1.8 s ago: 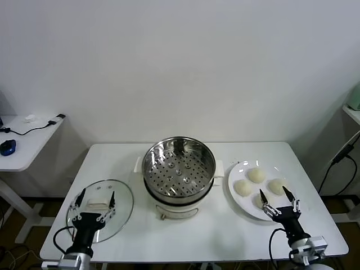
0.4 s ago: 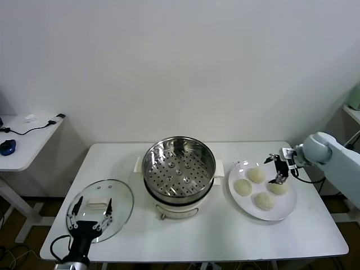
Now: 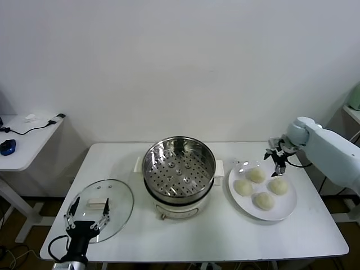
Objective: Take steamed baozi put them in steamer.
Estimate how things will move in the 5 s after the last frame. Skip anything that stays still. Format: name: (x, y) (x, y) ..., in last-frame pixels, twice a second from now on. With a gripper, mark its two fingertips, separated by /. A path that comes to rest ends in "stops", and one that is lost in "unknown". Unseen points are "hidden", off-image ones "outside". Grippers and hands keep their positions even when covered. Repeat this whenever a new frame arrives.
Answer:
white baozi: (256, 175) (256, 175) (256, 175) (255, 174) (250, 150) (217, 148) (184, 147) (179, 153) (179, 158) stops
robot's left gripper: (78, 198)/(106, 198) (77, 198)/(105, 198) (76, 199)/(104, 199) (75, 201)/(104, 202) (76, 203)/(104, 203) (76, 204)/(104, 205) (75, 203)/(104, 203) (74, 208)/(102, 207) stops
robot's right gripper: (267, 160)/(273, 177) (258, 166)/(265, 182) (256, 169)/(260, 181) (256, 167)/(261, 177) (241, 138)/(250, 147) (195, 125)/(209, 129) (172, 145)/(187, 146) (174, 156)/(188, 156) (170, 155)/(190, 156) (184, 134)/(203, 143) (233, 133)/(240, 153)

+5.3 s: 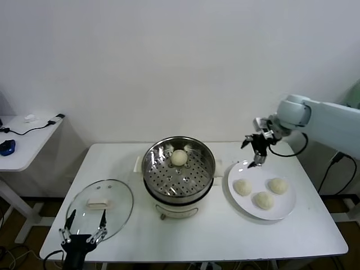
white baozi: (243, 187) (243, 187) (243, 186) (243, 186) (242, 174) (237, 146) (200, 133) (169, 154) (160, 174) stops
robot's left gripper: (74, 210)/(103, 210) (73, 211)/(102, 210) (73, 213)/(102, 212) (73, 214)/(101, 212) (73, 214)/(102, 212) (78, 212)/(106, 211) (81, 207)/(109, 208) (81, 207)/(108, 208) (81, 208)/(109, 209) (82, 208)/(109, 209) (83, 206)/(110, 207)
robot's right gripper: (248, 154)/(252, 173) (252, 173)/(255, 191) (246, 177)/(248, 195) (246, 180)/(247, 191) (248, 174)/(249, 184) (240, 137)/(241, 148) (197, 130)/(198, 141) (170, 151)/(170, 163) (163, 167)/(164, 179) (164, 159)/(166, 177) (198, 145)/(202, 164)

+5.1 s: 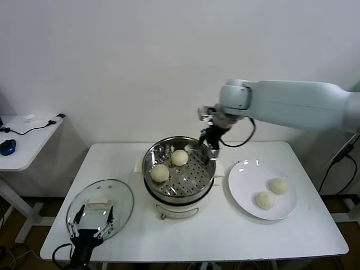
white baozi: (264, 200) (264, 200) (264, 200) (264, 200) (264, 200) (264, 199) (258, 180) (234, 148) (196, 154) (179, 184) (179, 185)
robot's left gripper: (83, 206)/(110, 207) (83, 207)/(110, 208) (83, 210)/(110, 211) (84, 213)/(111, 213) (84, 214)/(111, 214) (84, 214)/(111, 214) (83, 215)/(110, 215) (82, 214)/(109, 214) (83, 214)/(110, 215) (81, 217)/(108, 217) (81, 218)/(108, 217)
robot's right gripper: (210, 146)/(214, 165) (251, 168)/(257, 190) (268, 187)/(274, 208) (267, 189)/(272, 209) (264, 191)/(269, 209) (265, 193)/(269, 206) (261, 176)/(267, 189) (226, 136)/(239, 144) (183, 152)/(199, 154) (172, 183)/(187, 183) (167, 188)/(189, 187)

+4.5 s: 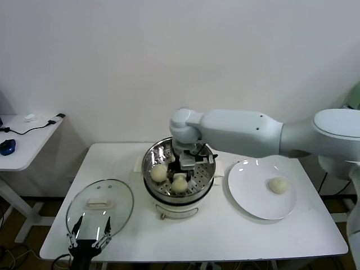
white baozi: (278, 186) (278, 186) (278, 186) (278, 186) (278, 186) (278, 186) (278, 185) (277, 184) (267, 170) (242, 138) (208, 143)
robot's left gripper: (81, 217)/(108, 217) (81, 218)/(108, 217) (82, 216)/(109, 216) (84, 213)/(111, 213) (84, 213)/(111, 214) (86, 214)/(112, 214) (85, 215)/(111, 216) (85, 215)/(112, 216) (85, 215)/(112, 216) (92, 213)/(118, 214) (94, 213)/(120, 214)
robot's right gripper: (172, 183)/(187, 183) (167, 188)/(189, 187) (176, 160)/(198, 165) (227, 126)/(238, 145) (271, 154)/(276, 173) (282, 171)/(286, 189) (277, 175)/(281, 192) (277, 180)/(279, 190) (274, 169)/(275, 179) (242, 133)/(242, 143) (203, 138)/(204, 148)

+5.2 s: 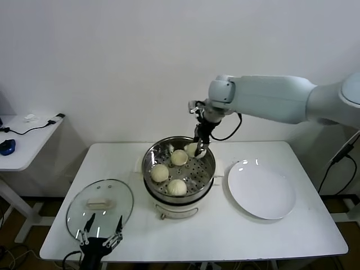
white baozi: (196, 150) (196, 170) stops
robot's left gripper: (94, 214)/(120, 216) (93, 213)/(119, 215) (94, 211)/(120, 214) (94, 210)/(120, 213) (94, 208)/(120, 212) (92, 206)/(119, 209) (89, 195)/(113, 205) (95, 192)/(104, 208) (94, 190)/(99, 205) (94, 183)/(99, 197) (97, 186)/(99, 192)
robot's right gripper: (196, 146)/(197, 156) (195, 164)/(197, 175) (195, 163)/(198, 180) (197, 149)/(199, 167) (204, 128)/(200, 148) (222, 126)/(209, 143) (249, 137)/(232, 147) (271, 157)/(252, 163) (278, 165)/(258, 170) (281, 170)/(261, 175) (284, 172)/(263, 176)

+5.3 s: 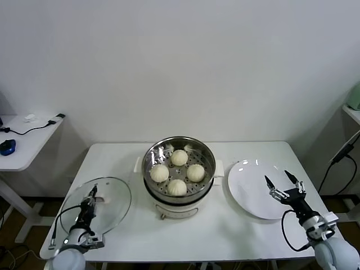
glass lid with white handle: (96, 207) (97, 189) (99, 171) (116, 164) (143, 164) (170, 164) (181, 165) stops
robot's left gripper: (95, 187)/(96, 189) (85, 175)/(86, 177) (80, 148)/(80, 150) (119, 135)/(119, 137) (164, 136)/(164, 138) (179, 141)/(179, 143) (178, 143)/(178, 145) (175, 145)/(175, 146) (177, 145)/(177, 146) (176, 145)/(176, 147) (172, 141)/(173, 152)
robot's right gripper: (286, 171)/(265, 175) (288, 167)/(268, 172) (288, 163)/(267, 168) (288, 160)/(268, 165) (293, 164)/(273, 168) (297, 165)/(276, 169) (297, 164)/(277, 169) (298, 165)/(277, 169) (298, 165)/(278, 170) stops

